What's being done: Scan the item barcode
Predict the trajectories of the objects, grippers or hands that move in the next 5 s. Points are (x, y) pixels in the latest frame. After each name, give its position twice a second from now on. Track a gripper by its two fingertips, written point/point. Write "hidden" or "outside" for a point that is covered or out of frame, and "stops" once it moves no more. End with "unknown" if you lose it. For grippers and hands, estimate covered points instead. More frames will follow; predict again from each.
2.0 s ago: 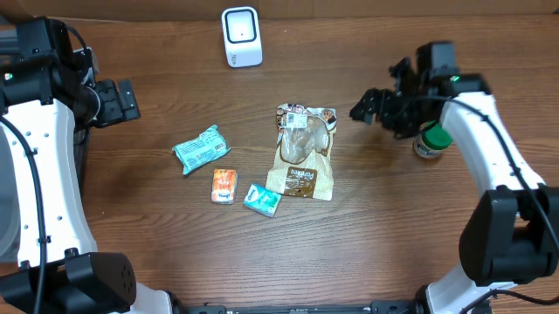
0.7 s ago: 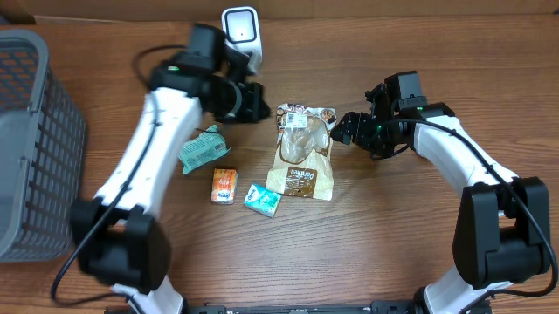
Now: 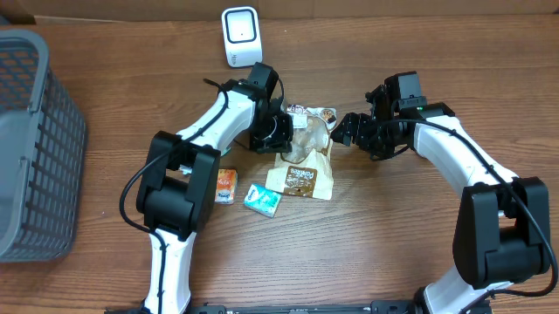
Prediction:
beige and brown snack pouch: (304, 152) (304, 152) (304, 152) (305, 149) (305, 147) (302, 150) (303, 151) (303, 149) (299, 136) (298, 131) (299, 128)
robot's left gripper: (290, 149)/(291, 149) (290, 150)/(290, 150) (290, 150)/(290, 150) (290, 150)/(290, 150) (290, 150)/(290, 150) (290, 150)/(290, 150) (291, 151)/(291, 151) (264, 122)/(264, 122) (150, 80)/(163, 76) (97, 92)/(123, 83) (80, 96)/(127, 82)
robot's right gripper: (334, 137)/(359, 145) (334, 154)/(355, 163) (328, 161)/(339, 171) (310, 152)/(319, 163) (311, 140)/(321, 150) (295, 149)/(306, 156) (305, 155)/(308, 157) (304, 159)/(306, 161) (298, 143)/(300, 143) stops

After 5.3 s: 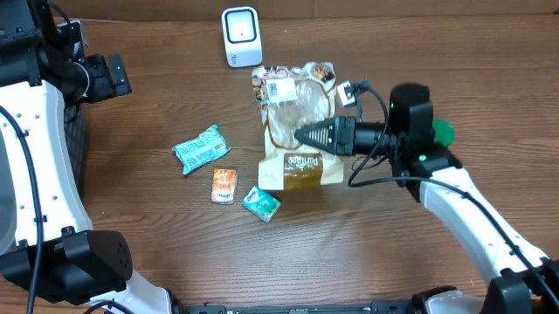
beige and brown snack pouch: (299, 126) hidden hidden hidden (259, 31) (258, 31) (260, 33) (293, 42) (318, 69) (337, 108) (353, 129)
robot's right gripper: (298, 134)/(299, 134) (288, 84)/(293, 83) (273, 31)/(278, 28) (270, 18)/(274, 14) (273, 33)/(276, 29) (269, 34)/(271, 30) (267, 34)/(270, 30) (282, 36)/(287, 32) (337, 83)/(342, 82) (339, 123)/(344, 122) (350, 137)/(355, 137)

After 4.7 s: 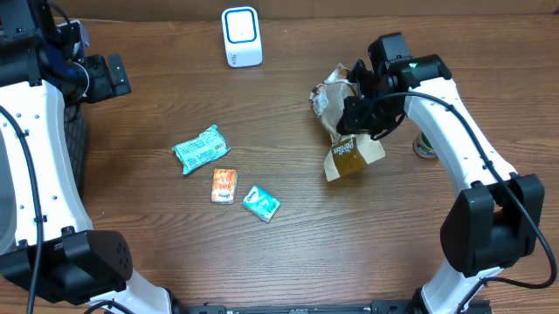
beige and brown snack pouch: (345, 124) (355, 133) (363, 142) (371, 147) (376, 152) (378, 152) (384, 153) (390, 154) stops
robot's right gripper: (344, 130)/(349, 129) (352, 140)/(357, 140) (362, 147)/(367, 147) (370, 142)/(399, 143) (372, 111)/(394, 114) (332, 145)/(346, 148) (345, 154)/(360, 157) (363, 156)/(379, 159) (373, 155)/(389, 157) (341, 138)/(357, 140) (276, 184)/(289, 182)

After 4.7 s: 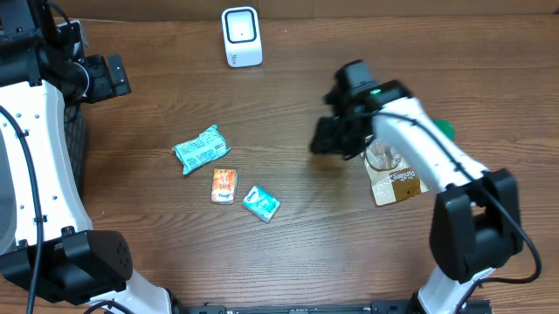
small teal tissue pack: (261, 203) (261, 203) hidden hidden hidden hidden (268, 178) (269, 179) (277, 181) stops
robot's right gripper: (312, 151)/(327, 151) (265, 204)/(278, 201) (244, 223)/(256, 219) (245, 226)/(257, 223) (260, 209)/(272, 208) (281, 152)/(291, 153) (254, 161)/(259, 162) (252, 174)/(259, 175) (278, 165)/(286, 165) (291, 165)/(297, 165) (294, 174)/(300, 175)

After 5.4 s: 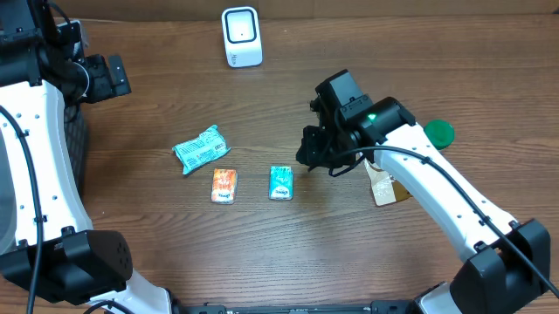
small teal tissue pack: (280, 182) (280, 182) (280, 182) (280, 183) (277, 177) (268, 144) (271, 134) (276, 124) (288, 106) (289, 104) (288, 128)
robot's right gripper: (300, 159)/(310, 160) (295, 186)/(305, 189) (289, 194)/(298, 197) (286, 194)/(292, 196) (283, 196)/(283, 196) (277, 159)/(277, 159) (283, 147)/(283, 147) (288, 135)/(288, 135) (302, 114)/(302, 114) (298, 119)/(298, 119) (292, 144)/(292, 144)

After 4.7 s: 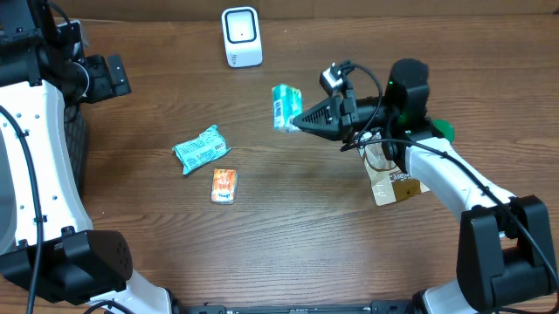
small teal tissue pack: (286, 108) (289, 121) (293, 65) hidden (243, 21) (240, 29) (239, 25) hidden (329, 65) (380, 118) (390, 145)
robot's right gripper: (295, 125)/(295, 126) (299, 152)/(299, 152) (298, 63)/(298, 63) (268, 26)/(268, 26) (255, 32)/(255, 32) (251, 28)/(251, 28) (250, 30)/(250, 30) (267, 23)/(267, 22) (351, 94)/(352, 94) (389, 130)/(389, 130) (395, 141)/(409, 145)

